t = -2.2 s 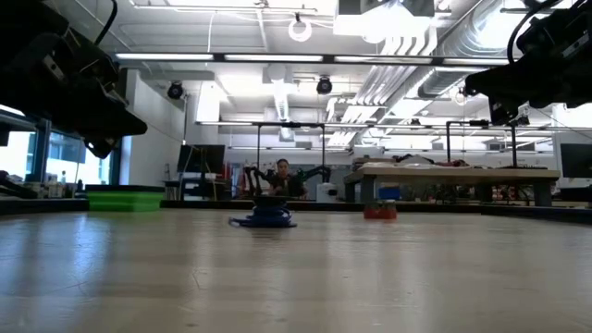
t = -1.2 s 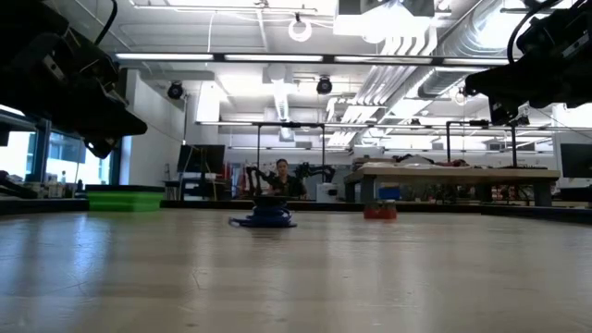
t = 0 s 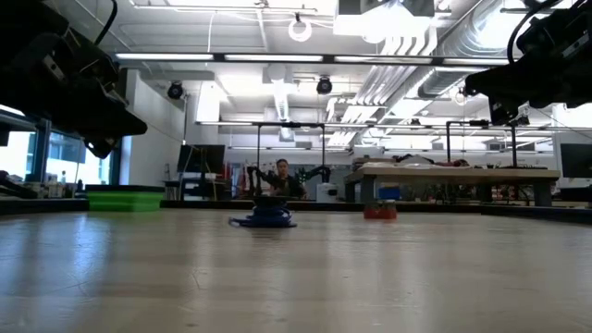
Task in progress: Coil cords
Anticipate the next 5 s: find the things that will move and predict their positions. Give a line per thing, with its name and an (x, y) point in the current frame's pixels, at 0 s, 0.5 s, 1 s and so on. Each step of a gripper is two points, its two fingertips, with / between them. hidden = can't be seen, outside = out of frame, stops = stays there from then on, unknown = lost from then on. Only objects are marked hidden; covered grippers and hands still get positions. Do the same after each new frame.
black spool: (271, 211) (271, 211) (271, 211) (271, 211) (271, 211) (271, 211) (271, 211) (271, 211) (272, 211) (280, 210) (290, 186)
blue cord: (267, 217) (267, 217) (267, 217) (267, 217) (267, 217) (267, 217) (267, 217) (267, 217) (269, 217) (276, 216) (290, 190)
robot's left gripper: (145, 130)/(145, 130) (145, 130)/(145, 130) (145, 130)/(145, 130) (145, 130)/(145, 130) (169, 56)/(169, 56) (184, 88)/(184, 85) (199, 164)/(216, 139) (213, 210)/(241, 185) (228, 212)/(253, 186) (256, 203)/(276, 176) (281, 159)/(281, 158)
robot's right gripper: (465, 87)/(465, 87) (465, 87)/(465, 87) (473, 18)/(473, 18) (427, 16)/(427, 16) outside outside (428, 55)/(428, 55) (431, 62)/(431, 62) (428, 59)/(428, 59) (426, 57)/(426, 57) (424, 54)/(424, 54)

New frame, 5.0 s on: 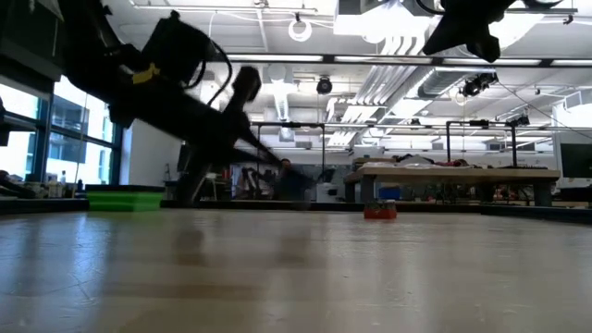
black spool: (290, 186) (296, 31) hidden (213, 19) hidden hidden hidden hidden hidden hidden hidden
blue cord: (290, 190) (294, 35) hidden (225, 24) (271, 15) (250, 13) (260, 10) hidden (290, 7) hidden hidden
robot's left gripper: (281, 159)/(281, 158) (277, 10)/(277, 10) outside (193, 9)/(193, 9) outside outside outside outside outside outside outside
robot's right gripper: (424, 54)/(424, 54) outside outside outside outside outside outside outside outside outside outside

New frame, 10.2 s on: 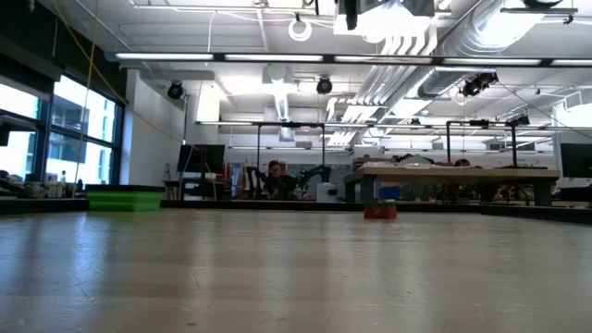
black spool: hidden hidden (201, 4) (167, 74) (148, 134) (164, 151) (169, 186) (169, 194) stops
blue cord: (316, 6) hidden (217, 6) (301, 102) (348, 172) (374, 190) (381, 196) (381, 197) (380, 197) (373, 197) (364, 197)
robot's left gripper: outside outside outside (162, 57)/(162, 57) (150, 132)/(150, 132) (163, 134)/(165, 130) (137, 140)/(148, 122) (109, 136)/(124, 120) (166, 134)/(164, 129) (182, 164)/(165, 166) (186, 170)/(167, 170)
robot's right gripper: outside outside outside (425, 83)/(425, 83) (501, 136)/(503, 142) outside/(590, 146) (590, 143)/(587, 147) outside (584, 201)/outside (520, 182)/(537, 196) (514, 178)/(531, 193)

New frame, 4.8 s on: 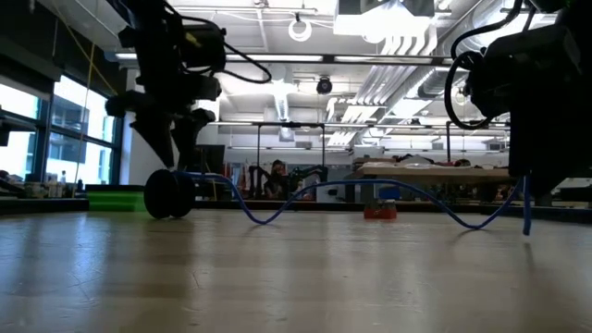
black spool: (169, 194) (169, 194) (169, 194) (169, 194) (175, 179) (196, 90) hidden hidden hidden hidden hidden
blue cord: (365, 197) (363, 197) (362, 196) (362, 196) (364, 194) (379, 163) (369, 143) (350, 143) (340, 143) (336, 147) (331, 148)
robot's left gripper: (190, 162)/(172, 163) (185, 170)/(166, 171) (184, 171)/(167, 170) (180, 178)/(167, 178) (175, 177)/(175, 177) (202, 85)/(202, 85) outside outside outside outside outside
robot's right gripper: (515, 178)/(533, 194) (510, 177)/(527, 193) (506, 175)/(523, 191) (506, 175)/(523, 191) (497, 171)/(514, 188) (425, 57)/(431, 86) outside outside outside outside outside

